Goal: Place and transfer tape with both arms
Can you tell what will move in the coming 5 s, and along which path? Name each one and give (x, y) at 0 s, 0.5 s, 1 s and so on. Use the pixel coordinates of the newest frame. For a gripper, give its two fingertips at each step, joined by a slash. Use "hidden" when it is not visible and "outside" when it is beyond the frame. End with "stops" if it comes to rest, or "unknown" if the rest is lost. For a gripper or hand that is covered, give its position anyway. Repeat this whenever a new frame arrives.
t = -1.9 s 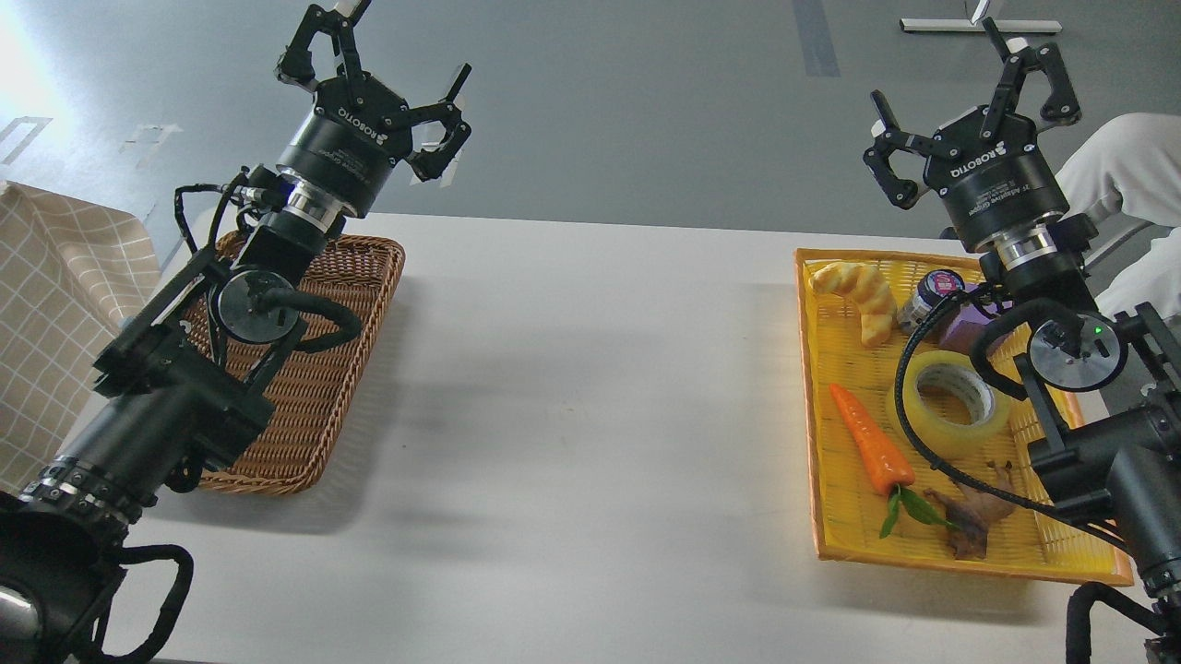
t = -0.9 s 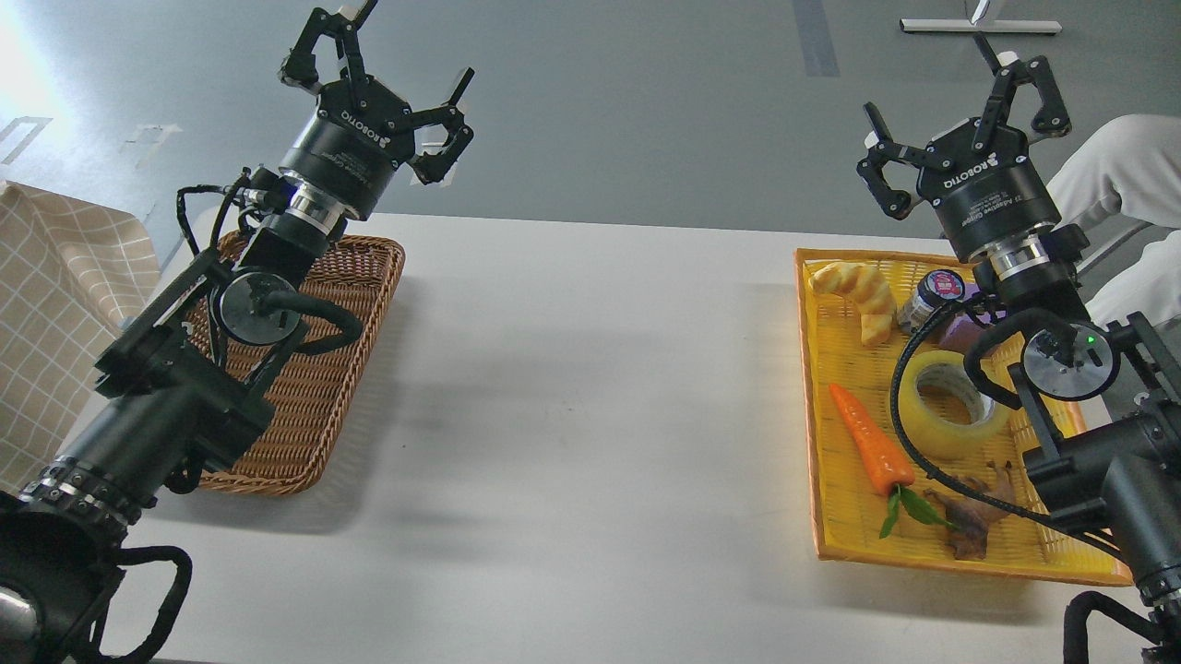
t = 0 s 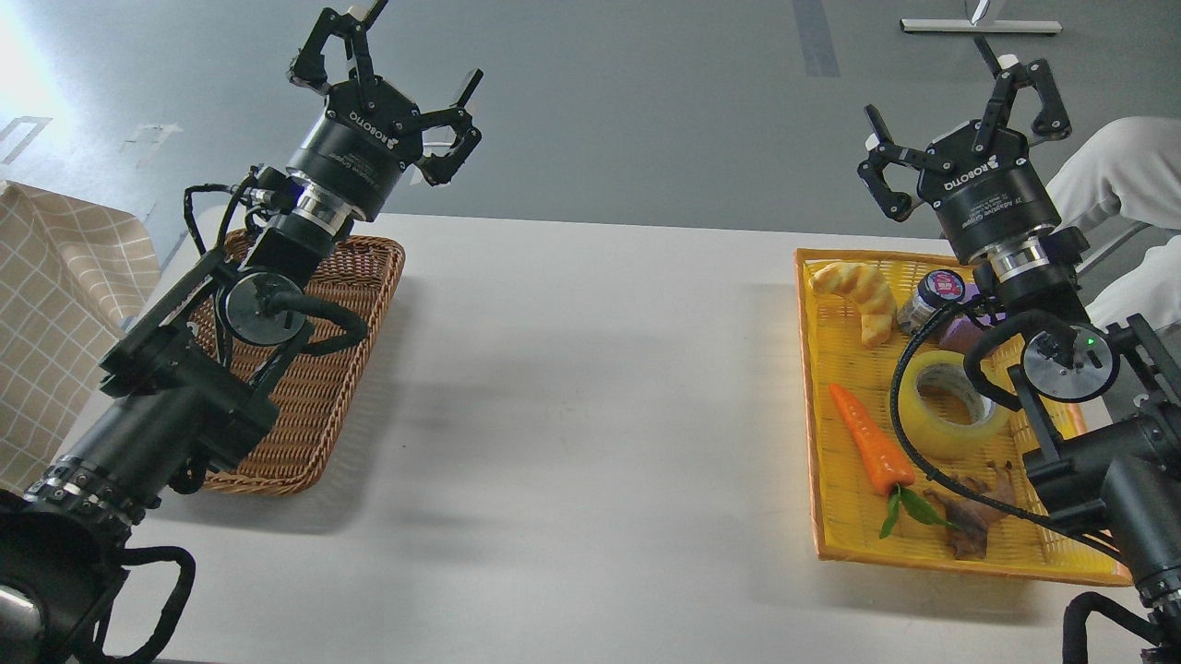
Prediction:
robot's right gripper: (981, 41)/(879, 104) (980, 43)/(878, 105) (979, 43)/(877, 105) (979, 40)/(877, 102) (979, 41)/(877, 104) (982, 41)/(879, 104) (982, 33)/(881, 99) (887, 81)/(840, 165) (920, 106)/(922, 178) (988, 178)/(1033, 227) (989, 273)/(1060, 293)

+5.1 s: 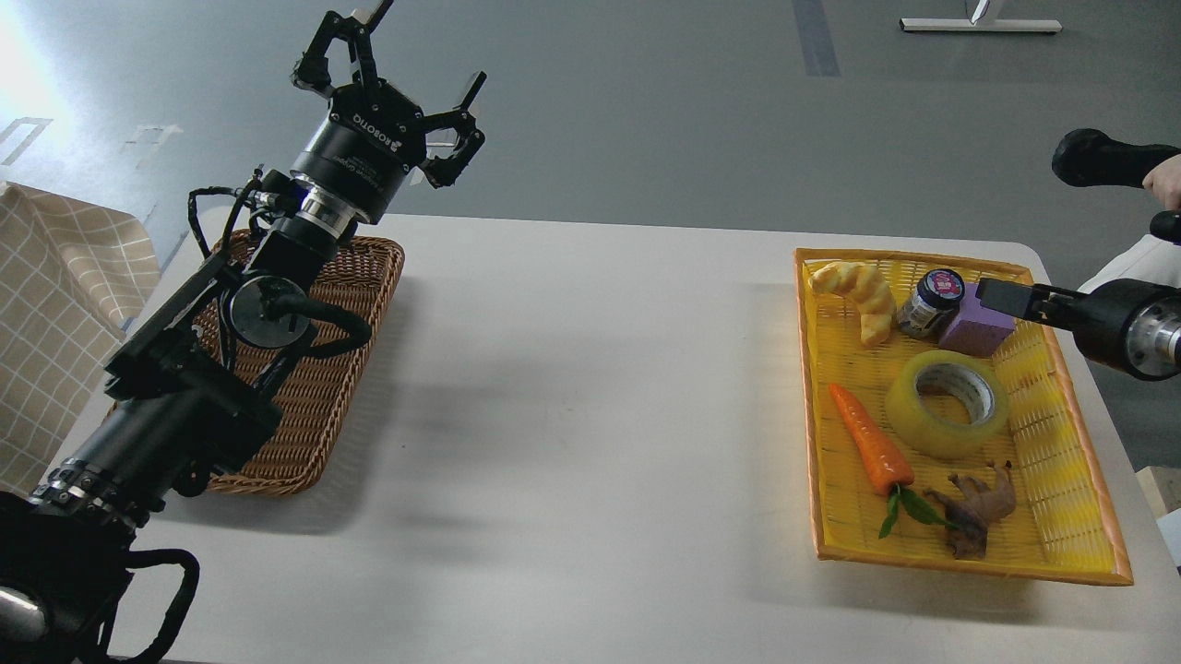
yellow tape roll: (948, 404) (948, 404) (948, 404) (948, 404) (943, 400) (925, 366) (912, 251) (737, 257) (626, 316) (593, 347) (597, 366)
robot's right gripper: (983, 287)/(1056, 303) (953, 338)/(1026, 343) (942, 380)/(1004, 379) (950, 386)/(997, 385) (980, 393)/(980, 393) (963, 354)/(963, 354) (961, 243)/(961, 243) (758, 236)/(758, 236) (645, 299)/(645, 299) (619, 322)/(619, 322) (626, 341)/(626, 341)

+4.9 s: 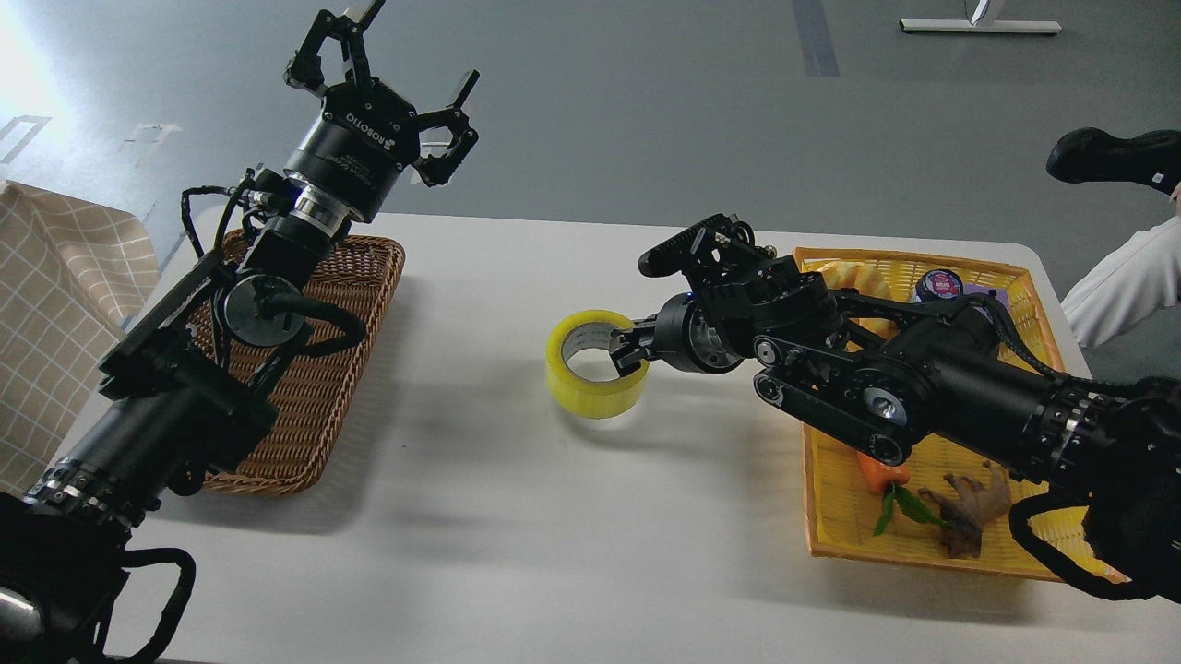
robot's right gripper: (624, 338)/(624, 338) (622, 348)/(622, 348) (623, 365)/(623, 365) (621, 368)/(640, 358) (597, 360)/(655, 331) (583, 333)/(647, 309) (640, 253)/(701, 263) (807, 49)/(793, 129) outside/(1000, 11) outside/(967, 27) outside/(965, 33)

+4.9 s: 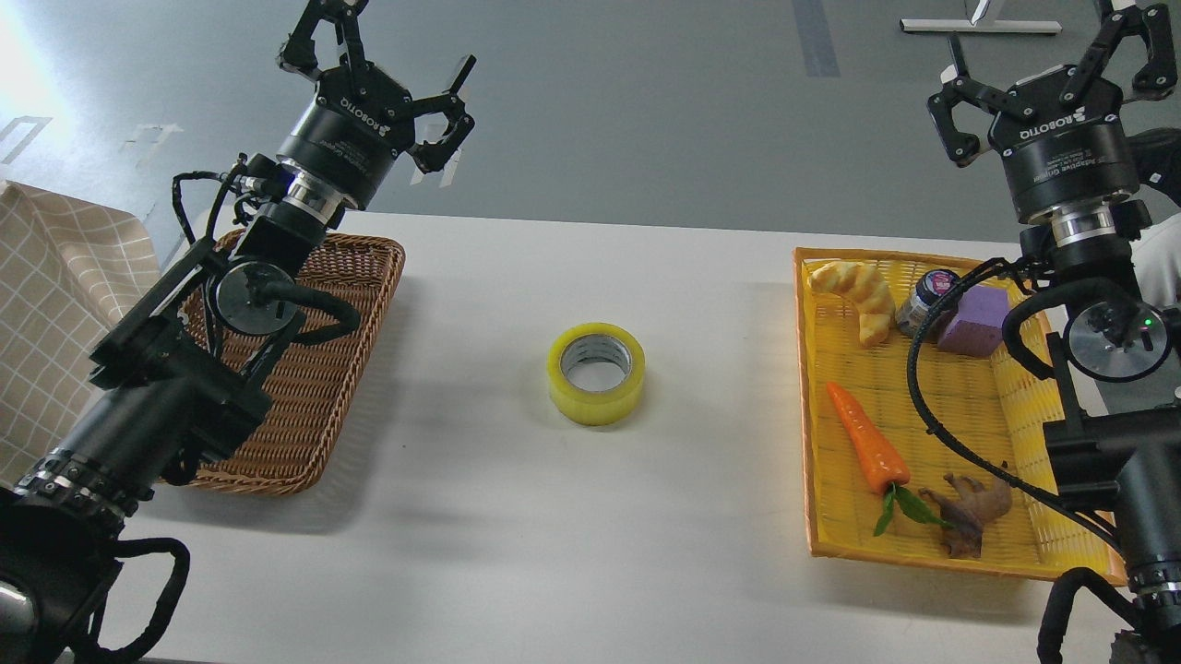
robot's left gripper: outside/(461, 53) outside/(449, 46) outside/(494, 54) (575, 70)/(554, 120) (603, 203)/(549, 205) (611, 250)/(551, 218) (634, 312)/(578, 272) (625, 339)/(573, 299) (607, 340)/(555, 304) (609, 345)/(564, 314) (582, 348)/(574, 342)
robot's right gripper: outside/(965, 31) outside/(962, 38) (1076, 6)/(951, 58) (1071, 18)/(948, 70) (1068, 28)/(947, 79) (1066, 38)/(947, 88) (1063, 51)/(946, 100) stops

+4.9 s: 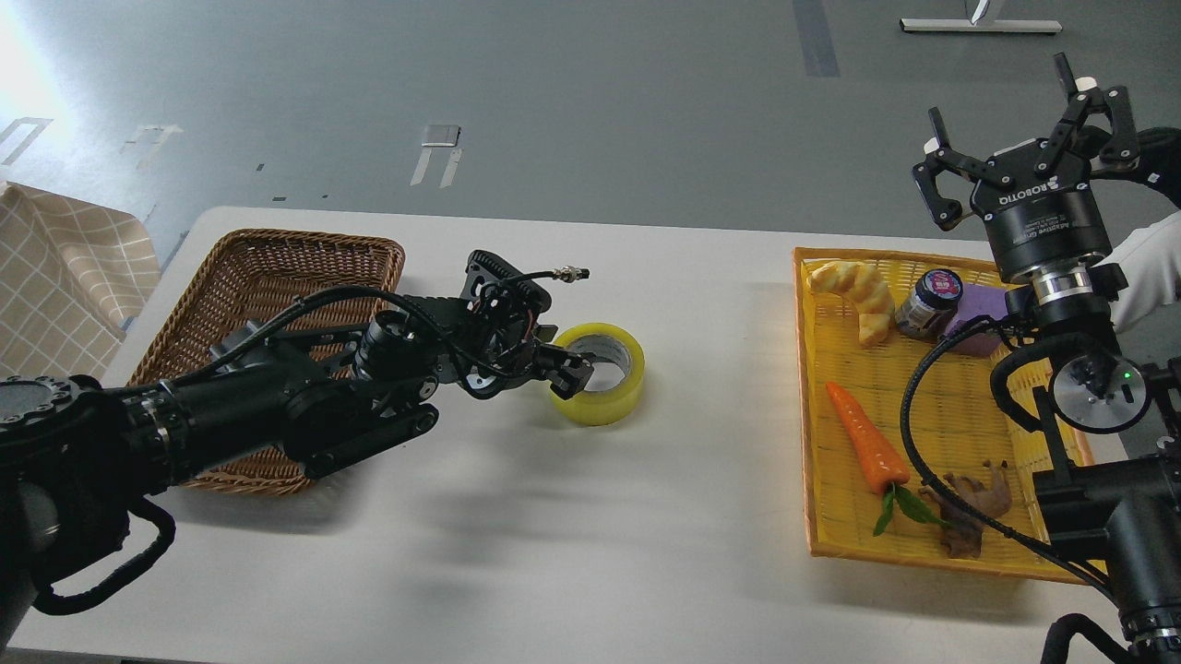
yellow tape roll: (596, 373) (606, 315) (551, 247) (406, 208) (305, 241) (285, 298) (276, 327) (270, 342) (271, 347) stops
robot's left gripper: (589, 353)/(570, 339) (589, 316)/(589, 316) (539, 201)/(539, 201) (357, 157)/(357, 157) (262, 217)/(262, 217) (252, 275)/(252, 275) (249, 300)/(249, 300) (234, 319)/(234, 319) (239, 323)/(239, 323) (259, 328)/(216, 317) (273, 278)/(218, 274)
robot's right gripper: (1061, 60)/(945, 107) (1061, 62)/(944, 109) (1060, 62)/(944, 109) (1054, 63)/(938, 110) (1049, 65)/(934, 111) (1042, 67)/(928, 114) (1040, 69)/(927, 116) (1038, 72)/(925, 118) stops

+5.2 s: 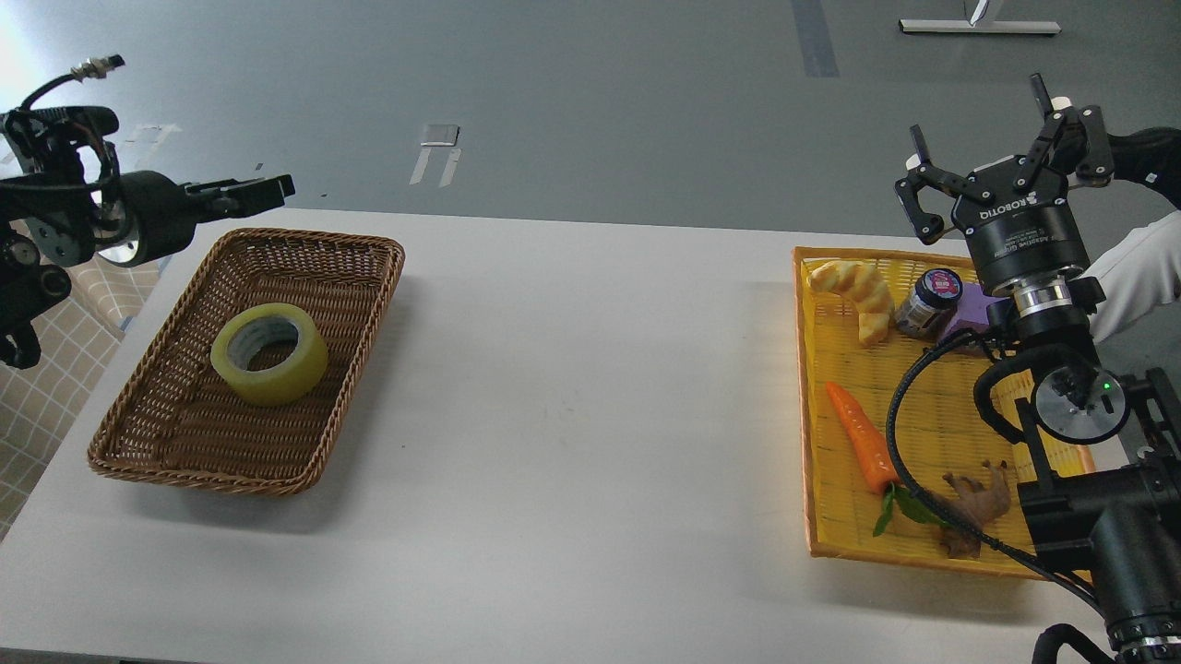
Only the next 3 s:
robot's left gripper: (292, 165)/(239, 172) outside/(345, 40) outside outside outside/(536, 44) outside/(529, 59) outside/(506, 46)
robot's right gripper: (1037, 80)/(926, 125) (1041, 73)/(927, 119) (1055, 58)/(938, 105) (1076, 27)/(954, 80) (1066, 21)/(946, 76) (978, 40)/(873, 103) (916, 48)/(826, 118)

